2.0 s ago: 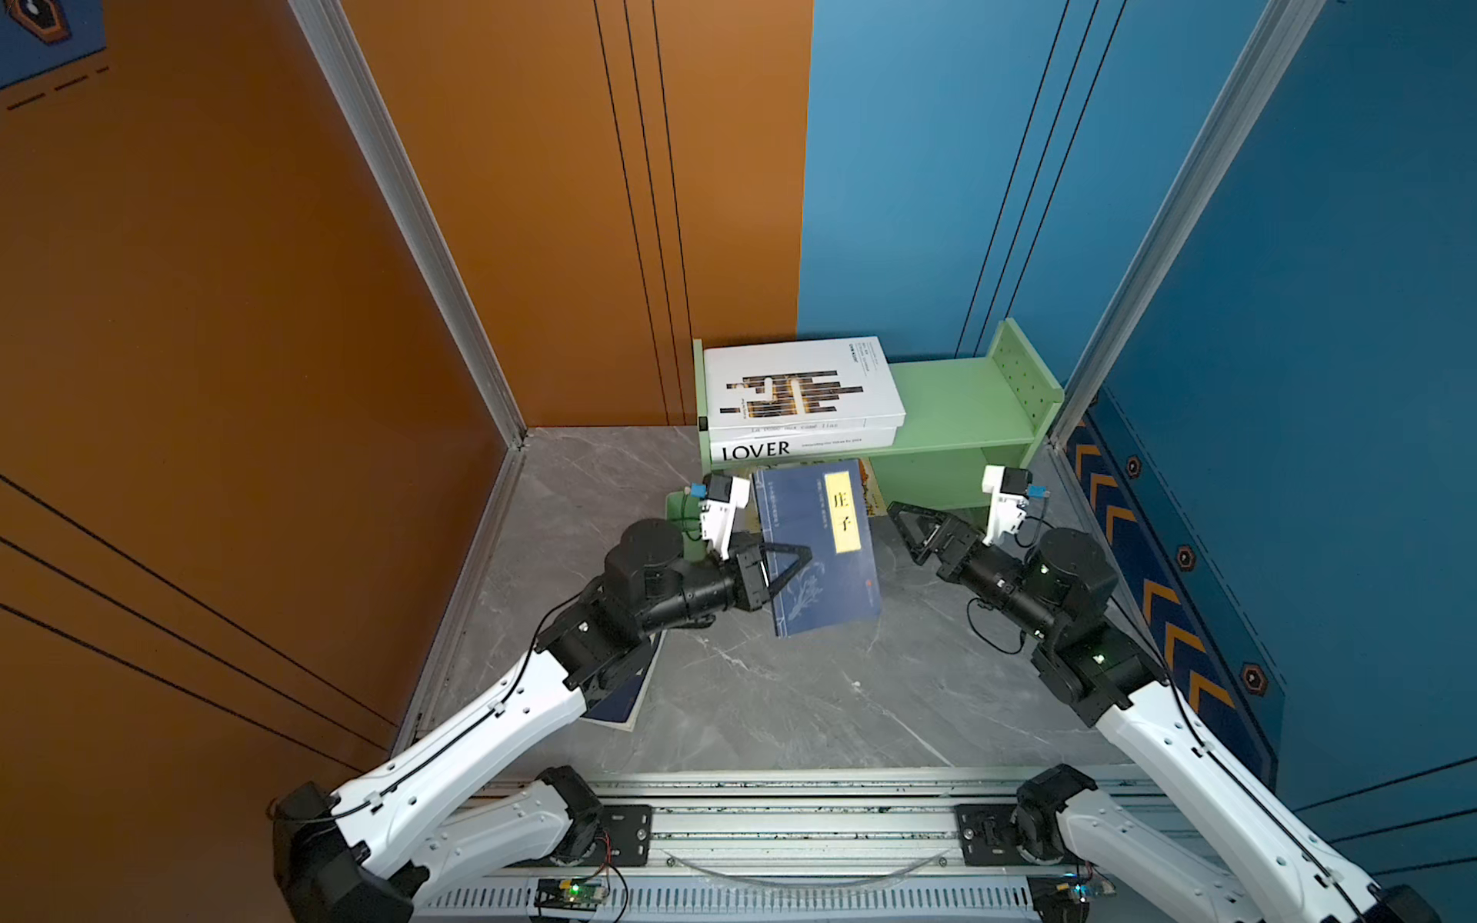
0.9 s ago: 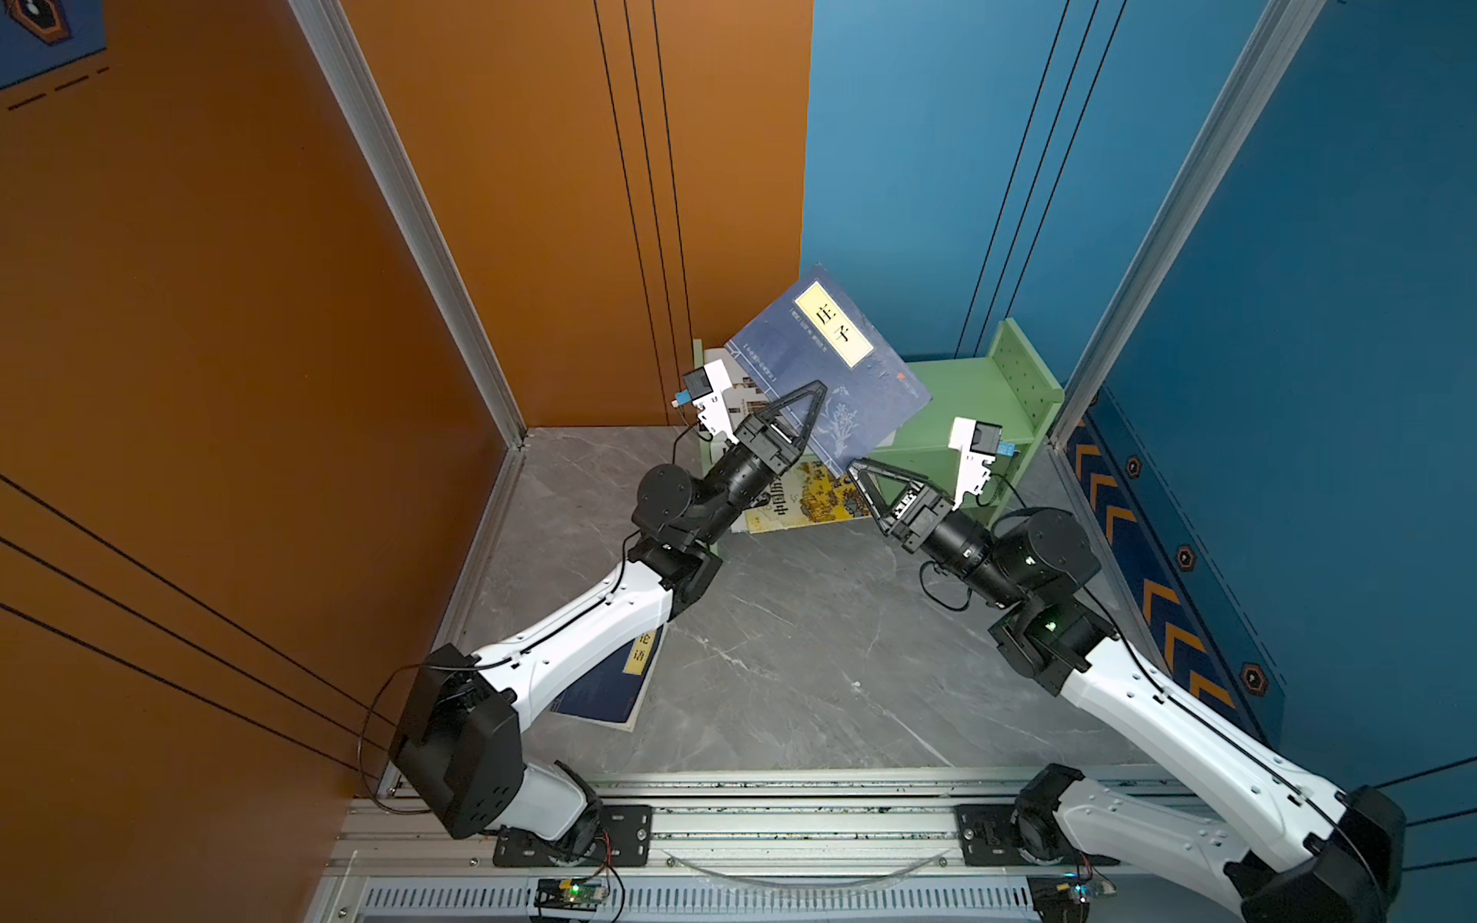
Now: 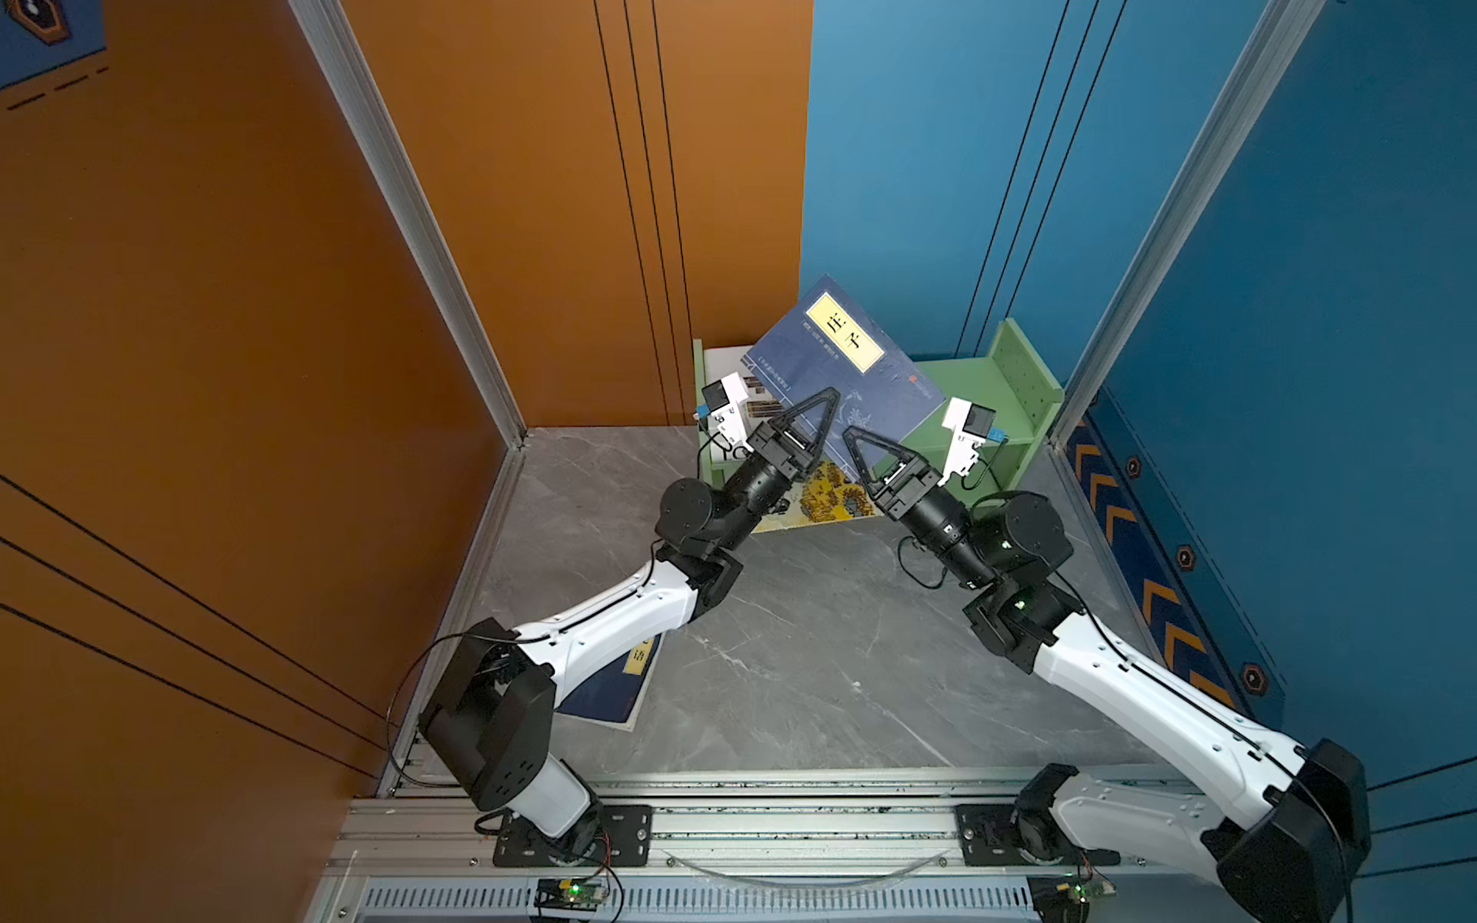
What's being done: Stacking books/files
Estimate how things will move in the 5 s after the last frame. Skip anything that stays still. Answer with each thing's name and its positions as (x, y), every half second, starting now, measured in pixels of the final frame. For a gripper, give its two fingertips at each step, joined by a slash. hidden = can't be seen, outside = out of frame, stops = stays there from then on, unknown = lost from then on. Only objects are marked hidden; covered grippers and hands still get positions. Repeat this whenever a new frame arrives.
dark blue book with yellow label: (842, 381) (833, 392) (897, 454) (926, 507) (905, 521) (835, 567) (816, 559) (823, 537) (824, 528) stops
robot's left gripper: (837, 395)/(837, 394) (829, 405)/(826, 399) (801, 468)/(816, 464) (823, 515)/(836, 519) (833, 518)/(834, 519) (783, 575)/(786, 575) (770, 576)/(772, 574) (780, 557)/(782, 555) (782, 550)/(783, 548) stops
robot's right gripper: (847, 431)/(848, 433) (841, 443)/(843, 444) (957, 487)/(957, 487) (936, 558)/(937, 557) (926, 561)/(928, 560) (899, 579)/(906, 586) (893, 567)/(903, 583) (900, 568)/(912, 588) (903, 567)/(914, 588) (891, 554)/(901, 574) (877, 543)/(885, 562)

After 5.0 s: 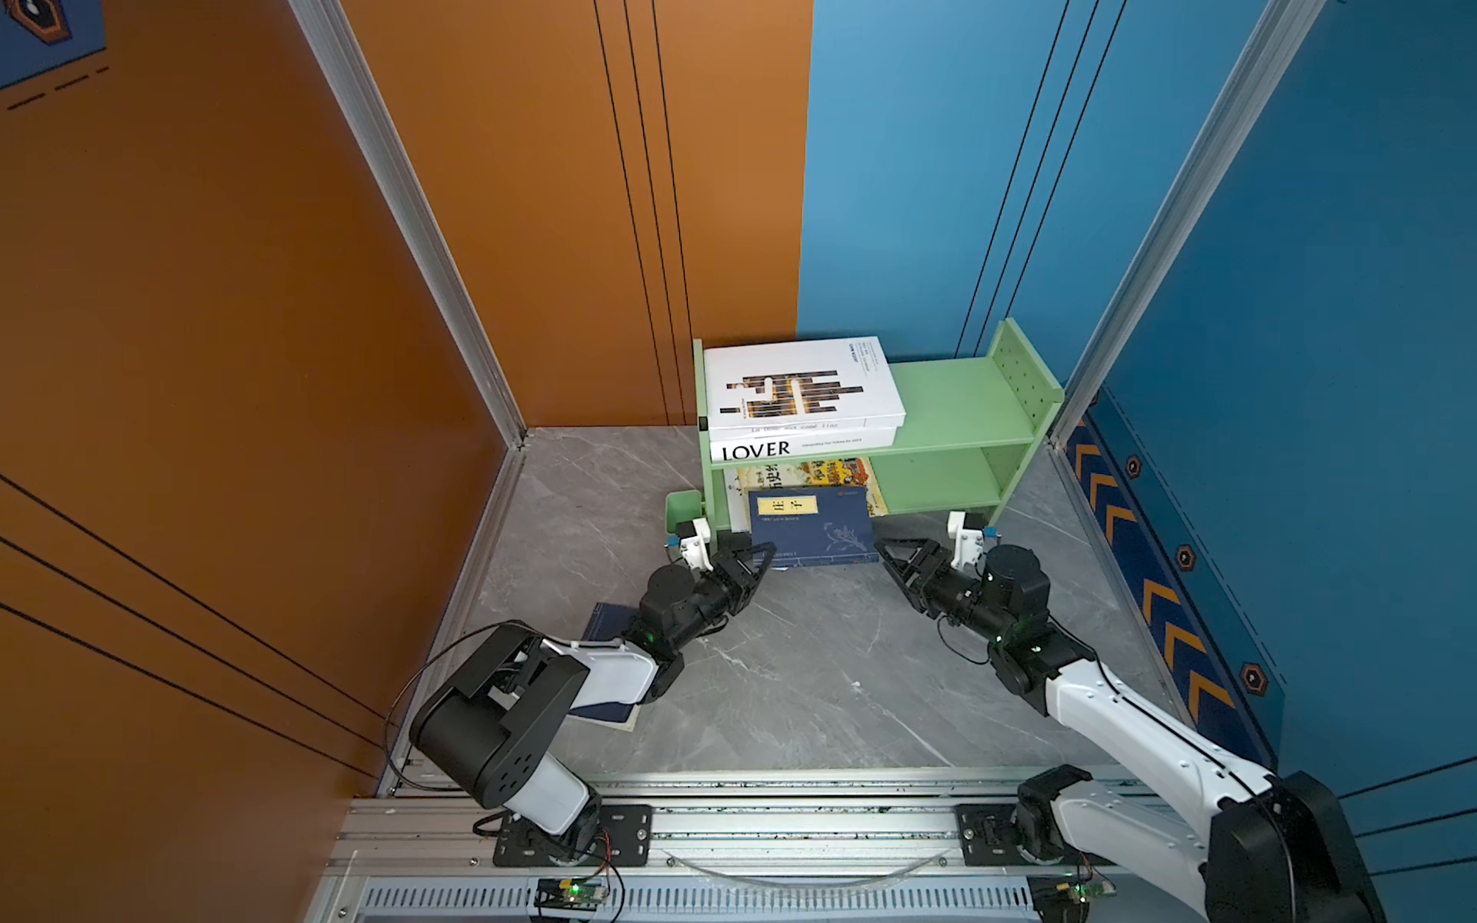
dark blue book with yellow label: (812, 526) (811, 516) (806, 505) (805, 493) (802, 484) (805, 478) (820, 473) (819, 475) (801, 482) stops
robot's left gripper: (772, 549)/(773, 546) (771, 537)/(772, 534) (767, 531)/(768, 528) (725, 526)/(734, 496) (643, 566)/(664, 528) (660, 597)/(686, 558) (679, 595)/(707, 559) (695, 591)/(724, 556) (706, 581)/(733, 545) (720, 557)/(743, 520) (730, 548)/(751, 511)
robot's right gripper: (877, 543)/(885, 562) (850, 534)/(858, 550) (847, 519)/(848, 523) (847, 502)/(847, 506) (836, 494)/(837, 497) (836, 491)/(837, 495) (864, 480)/(864, 484) (857, 485)/(858, 489) (840, 490)/(840, 494) stops

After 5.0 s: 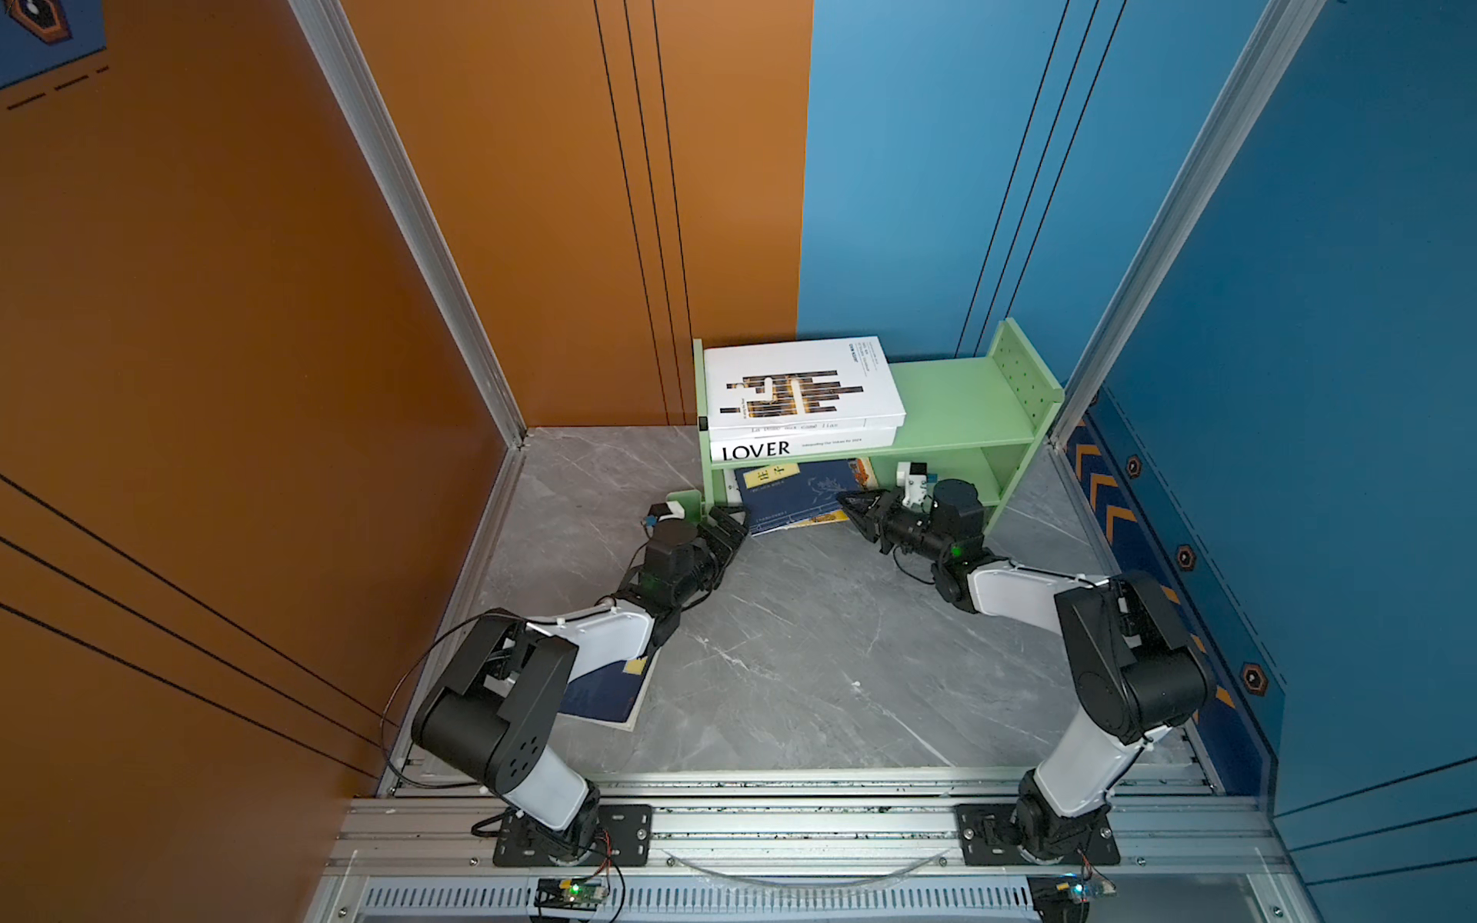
robot's left gripper: (730, 548)/(751, 511) (737, 548)/(755, 510) (738, 546)/(756, 508) (739, 540)/(757, 503) (728, 548)/(746, 511) (716, 552)/(734, 514) stops
robot's right gripper: (839, 496)/(840, 501) (837, 494)/(842, 508) (859, 493)/(875, 514) (809, 516)/(838, 540) (780, 515)/(812, 536) (770, 513)/(803, 532) (764, 514)/(797, 532) (757, 515)/(790, 532) (755, 514)/(788, 530) stops

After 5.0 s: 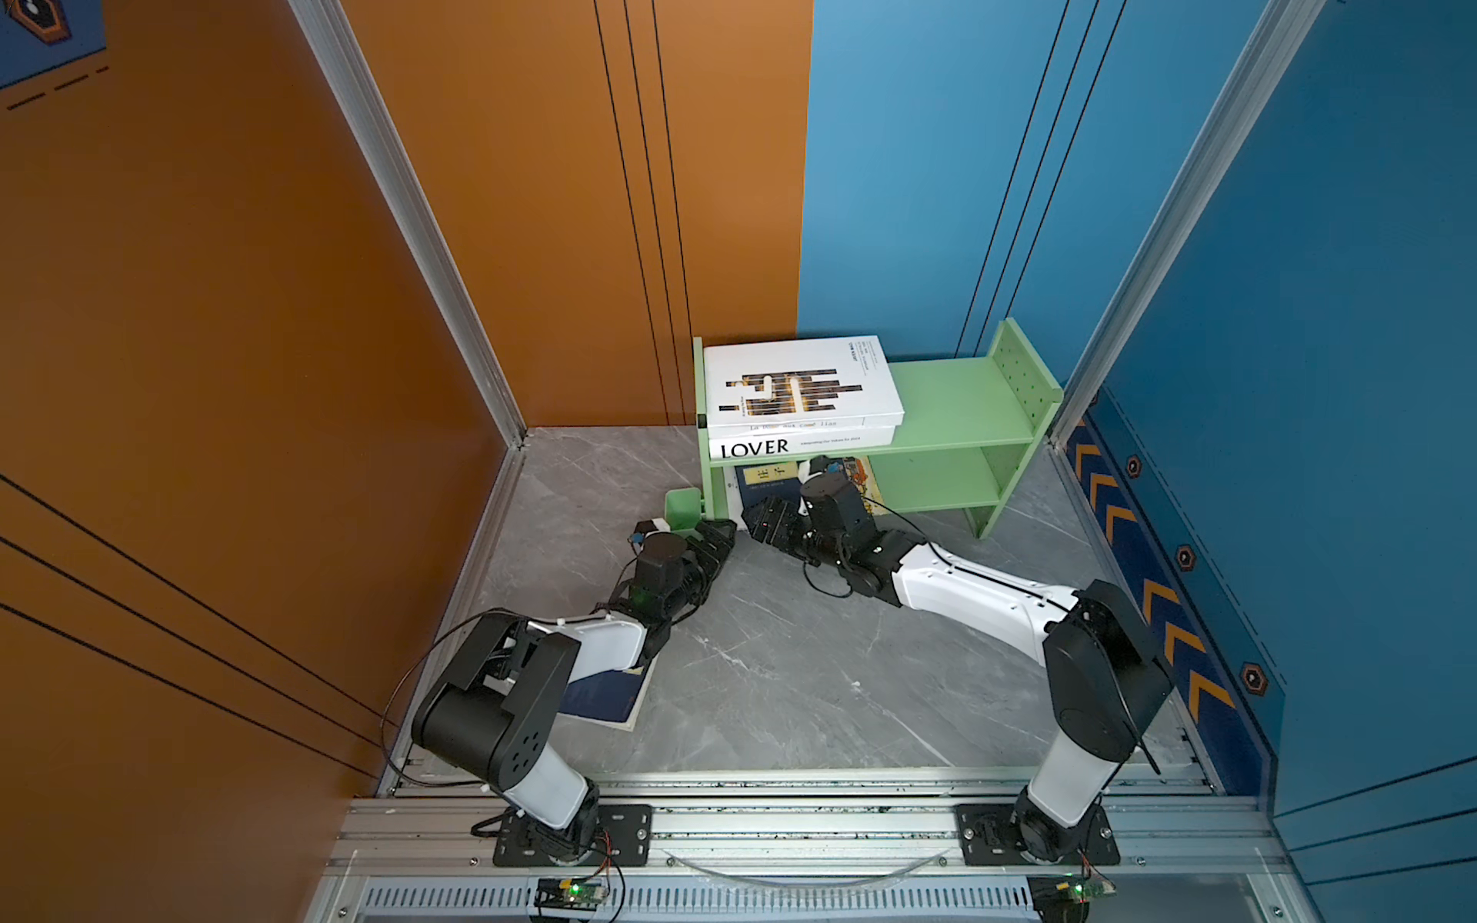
robot's left gripper: (714, 563)/(733, 524) (714, 563)/(734, 525) (715, 563)/(733, 525) (715, 563)/(734, 525) (715, 563)/(733, 525) (716, 563)/(734, 525) (716, 562)/(734, 524) (716, 562)/(734, 524) (716, 561)/(734, 523) (679, 550)/(710, 517) (569, 662)/(605, 613)
robot's right gripper: (745, 512)/(778, 527) (744, 509)/(777, 525) (743, 517)/(777, 532) (745, 510)/(779, 525) (748, 506)/(782, 522) (751, 512)/(785, 529) (748, 514)/(782, 530) (745, 507)/(778, 524) (743, 504)/(776, 521) (745, 518)/(782, 531) (738, 547)/(778, 559)

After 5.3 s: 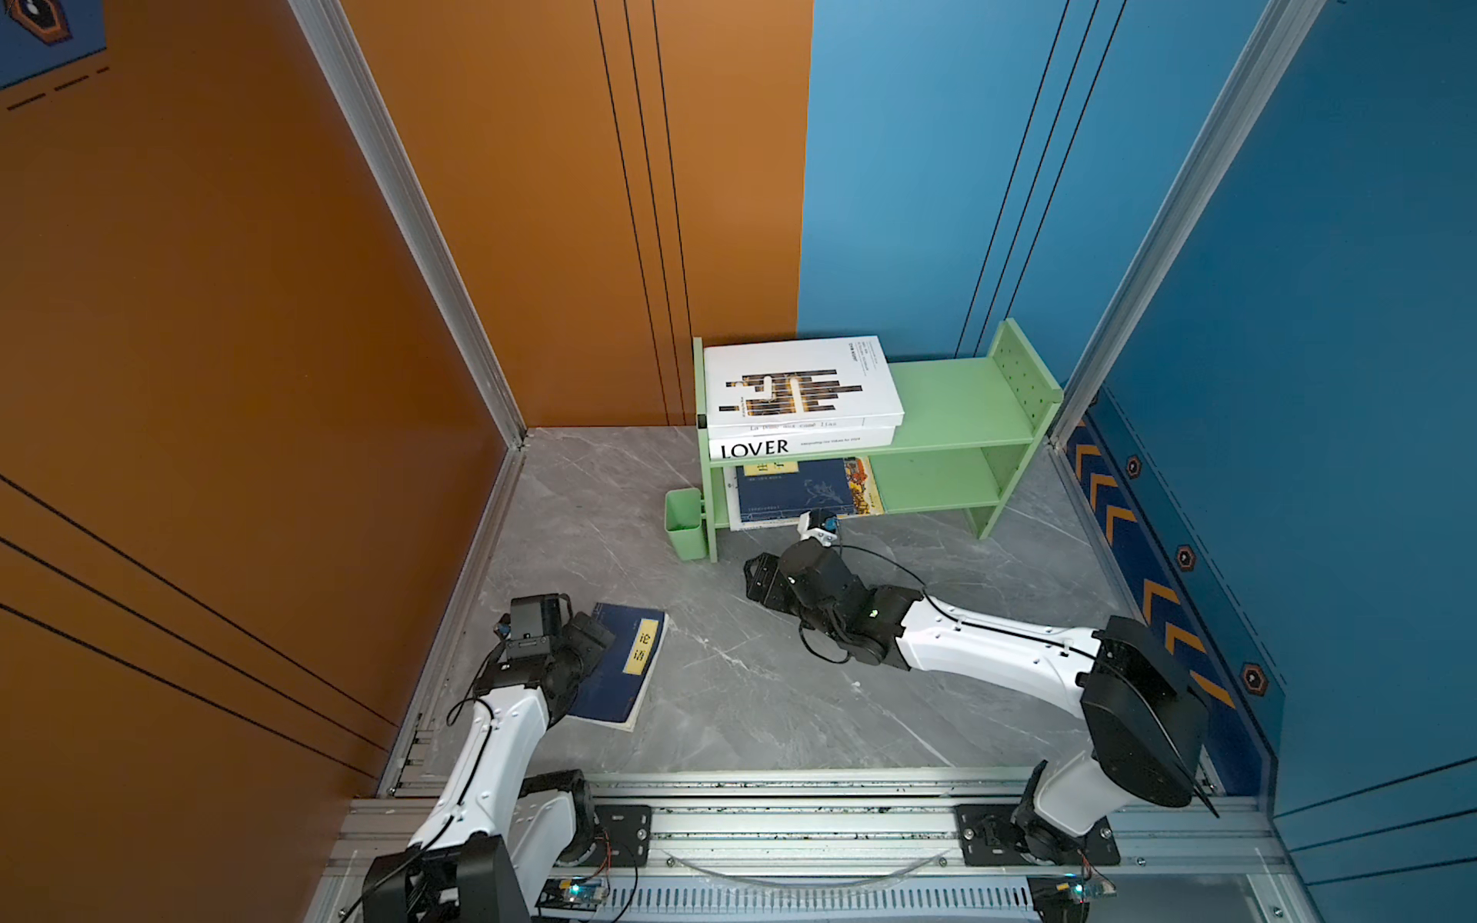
dark blue book with yellow label: (614, 665) (614, 665) (614, 665) (633, 661) (666, 655) (698, 649) (721, 643) (744, 634) (759, 627) (763, 630) (769, 618)
robot's left gripper: (568, 686)/(603, 635) (572, 678)/(606, 628) (557, 680)/(599, 634) (545, 686)/(590, 642) (624, 657)/(669, 623) (656, 653)/(702, 622) (671, 644)/(715, 619) (714, 627)/(744, 601) (739, 613)/(756, 591) (749, 622)/(756, 611) (763, 626)/(766, 624)
robot's right gripper: (747, 566)/(787, 578) (754, 572)/(793, 586) (752, 574)/(791, 588) (749, 579)/(789, 592) (746, 590)/(786, 602) (758, 600)/(794, 610) (742, 626)/(770, 625) (764, 611)/(787, 612) (758, 609)/(780, 612) (762, 604)/(784, 609) (790, 561)/(824, 573)

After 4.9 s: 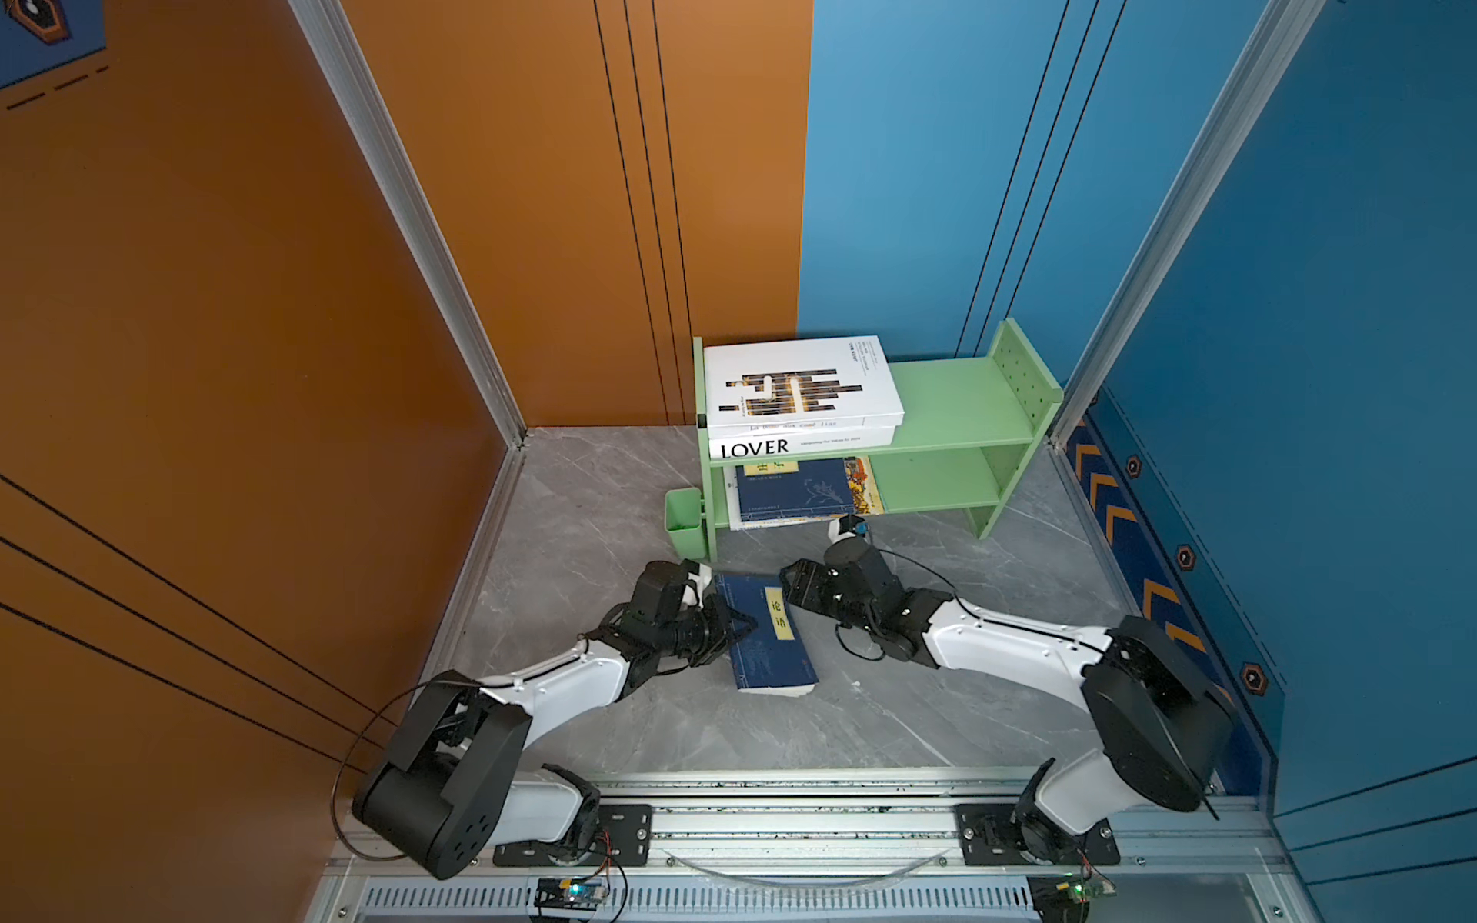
dark blue book with yellow label: (766, 632) (781, 560) (792, 498) (797, 460) (801, 457) (810, 471) (847, 482) (841, 510) (831, 521) (813, 548) (805, 517)
robot's left gripper: (754, 628)/(757, 625) (781, 574)/(784, 573) (775, 489)/(778, 488) (789, 462)/(790, 461) (789, 457)/(790, 456) (758, 470)/(769, 452) (722, 506)/(748, 484) (779, 531)/(794, 520) (788, 534)/(790, 533) (772, 559)/(774, 557) (772, 534)/(774, 532)
robot's right gripper: (780, 574)/(811, 585) (887, 504)/(923, 524) (883, 527)/(899, 534) (824, 526)/(835, 528) (821, 490)/(822, 494) (849, 482)/(849, 484) (888, 487)/(888, 489) (883, 511)/(883, 513) (877, 512)/(877, 518) (869, 554)/(874, 568) (851, 550)/(854, 563)

